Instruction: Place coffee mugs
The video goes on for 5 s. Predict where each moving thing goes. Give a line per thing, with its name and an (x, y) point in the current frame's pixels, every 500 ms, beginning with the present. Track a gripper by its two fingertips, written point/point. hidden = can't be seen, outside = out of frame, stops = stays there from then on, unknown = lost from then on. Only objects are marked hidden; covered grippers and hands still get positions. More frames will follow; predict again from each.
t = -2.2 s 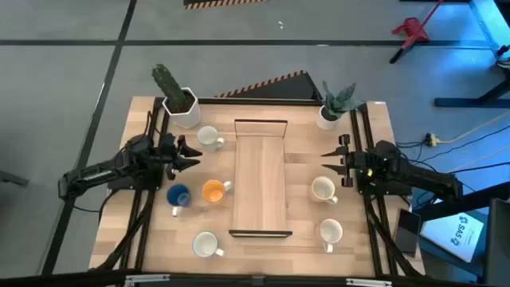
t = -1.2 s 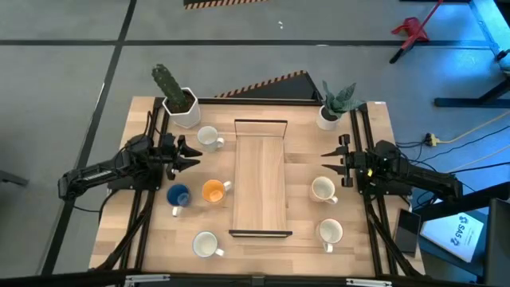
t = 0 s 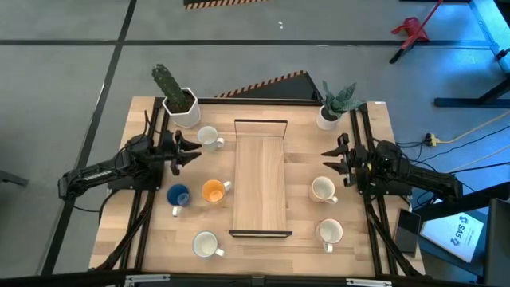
blue mug with white handle: (179, 198) (179, 198) (179, 198) (179, 198) (179, 198) (180, 197) (182, 193) (183, 190) (203, 177) (233, 159) (261, 144)
robot's left gripper: (202, 147)/(202, 153) (200, 139)/(201, 143) (189, 131)/(184, 134) (188, 155)/(188, 157) (180, 171)/(183, 178) (180, 179)/(182, 187) (178, 182)/(180, 188) (181, 183)/(181, 184) (182, 170)/(183, 171) (226, 150)/(227, 150) (255, 137)/(255, 137)
robot's right gripper: (323, 162)/(322, 155) (322, 149)/(323, 143) stops

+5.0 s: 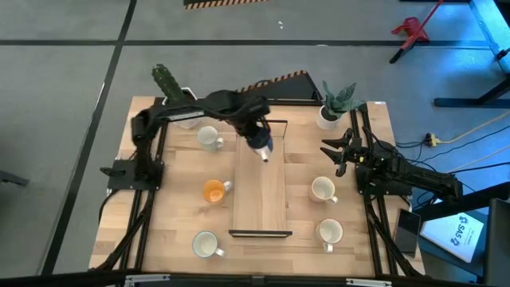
blue mug with white handle: (261, 144) (269, 147) (270, 149) (272, 150) (273, 148) stops
robot's left gripper: (255, 137)/(255, 137) (262, 140)/(263, 140) (265, 148)/(266, 148) (263, 145)/(263, 145) (264, 144)/(264, 144) (264, 145)/(265, 145) (263, 145)/(263, 145) (263, 146)/(264, 146) (263, 145)/(266, 147) (264, 144)/(269, 147) (265, 132)/(270, 135)

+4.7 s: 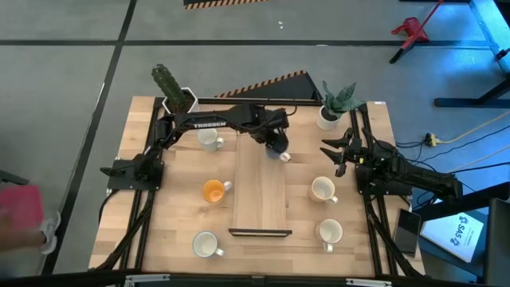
robot's left gripper: (267, 138)/(273, 142) (262, 130)/(268, 134) (263, 126)/(268, 131) (245, 111)/(248, 119) (216, 129)/(218, 139) (210, 127)/(213, 137) (210, 127)/(212, 137) (208, 125)/(211, 135) (208, 121)/(211, 131) (215, 131)/(219, 139) (222, 133)/(226, 144)
robot's right gripper: (320, 148)/(322, 142) (320, 149)/(322, 143) (325, 147)/(326, 140) (311, 145)/(311, 138) (313, 171)/(312, 164) (300, 173)/(300, 166) (291, 155)/(292, 148) (287, 147)/(289, 140) (287, 139)/(289, 133) (304, 153)/(304, 145) (335, 181)/(337, 174)

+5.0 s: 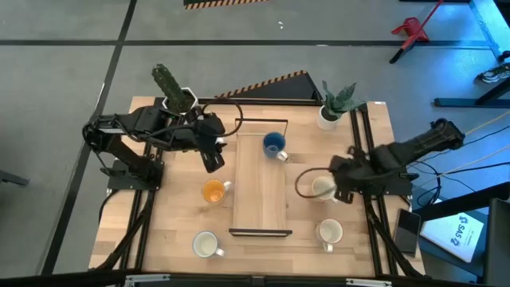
cream mug: (323, 190) (323, 190) (323, 190) (323, 190) (323, 190) (322, 190) (318, 189) (314, 188) (311, 185) (304, 180) (300, 178)
robot's left gripper: (222, 133)/(226, 144) (230, 127)/(234, 137) (234, 122)/(237, 132) (238, 123)/(240, 134) (245, 132)/(247, 142) (246, 131)/(248, 141) (252, 132)/(252, 143) (270, 149)/(265, 159) (285, 158)/(278, 166) (292, 167)/(284, 173) (293, 175)/(286, 179)
robot's right gripper: (335, 181)/(337, 174) (336, 197)/(341, 189) (334, 193)/(340, 184) (332, 204)/(336, 194) (333, 203)/(336, 193) (332, 200)/(334, 196) (331, 201)/(332, 199) (325, 196)/(326, 194) (321, 193)/(321, 191) (314, 189)/(315, 187) (310, 186)/(311, 183)

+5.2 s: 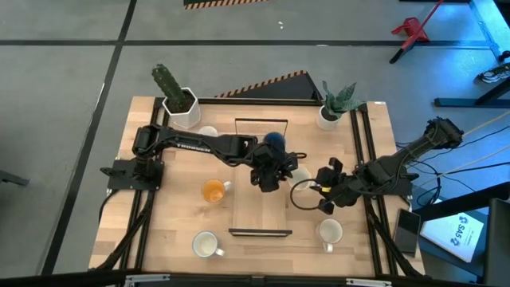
cream mug: (300, 179) (299, 181) (297, 179) (295, 181) (290, 175) (281, 172) (271, 169) (246, 159) (240, 148) (245, 141) (248, 141)
robot's left gripper: (292, 177)/(286, 179) (290, 180)/(288, 180) (288, 179)/(286, 180) (285, 180)/(284, 180) (282, 175)/(282, 175) (279, 171)/(279, 171) (269, 175)/(269, 175) (240, 173)/(240, 173) (234, 155)/(234, 155) (233, 147)/(233, 147) (237, 148)/(237, 148)
robot's right gripper: (310, 187)/(311, 184) (309, 188)/(310, 185) (308, 182)/(308, 180) (304, 177)/(304, 174) (302, 177)/(302, 171) (303, 177)/(305, 163) (311, 164)/(314, 151) (312, 164)/(315, 150) (312, 161)/(316, 148) stops

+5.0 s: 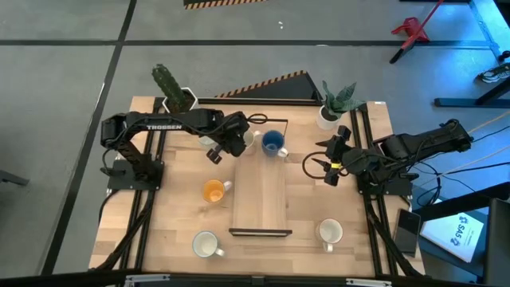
white mug with red rim: (330, 234) (330, 234) (330, 234) (330, 234) (330, 234) (330, 234) (330, 234) (330, 234) (330, 234) (323, 219) (313, 195)
robot's left gripper: (237, 148)/(237, 148) (238, 143)/(236, 145) (241, 143)/(239, 146) (245, 139)/(243, 142) (244, 137)/(242, 141) (266, 146)/(264, 150) (267, 156)/(265, 162) (270, 157)/(266, 165) (270, 156)/(266, 164) (270, 156)/(266, 164) (268, 153)/(264, 161)
robot's right gripper: (312, 158)/(316, 145) (312, 158)/(316, 145) (312, 158)/(316, 145) (312, 159)/(316, 146) (312, 160)/(316, 147) (319, 198)/(319, 186) (333, 222)/(335, 209) (335, 227)/(339, 215) (339, 227)/(344, 218) (337, 221)/(337, 220) (324, 186)/(324, 186)

